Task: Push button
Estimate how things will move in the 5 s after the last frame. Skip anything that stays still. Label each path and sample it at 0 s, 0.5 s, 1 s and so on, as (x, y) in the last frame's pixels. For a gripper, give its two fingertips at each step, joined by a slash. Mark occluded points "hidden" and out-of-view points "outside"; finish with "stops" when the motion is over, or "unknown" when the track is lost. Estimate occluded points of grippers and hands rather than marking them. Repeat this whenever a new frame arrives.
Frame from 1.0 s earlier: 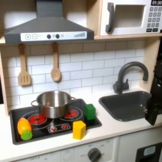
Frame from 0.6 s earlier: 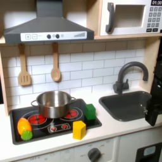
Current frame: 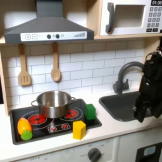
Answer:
gripper: (138, 120)/(152, 116) (126, 114)/(139, 110) (117, 105)/(125, 102) (107, 95)/(107, 95) (93, 86)/(93, 86) (83, 77)/(83, 77) (80, 67)/(80, 67) (74, 60)/(74, 60) (67, 50)/(67, 50) (63, 45)/(63, 45) (61, 40)/(61, 40)

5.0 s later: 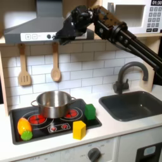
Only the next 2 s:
gripper: (61, 40)/(61, 40) (58, 39)/(58, 39) (56, 38)/(56, 38) (56, 37)/(56, 37) (55, 36)/(55, 36)

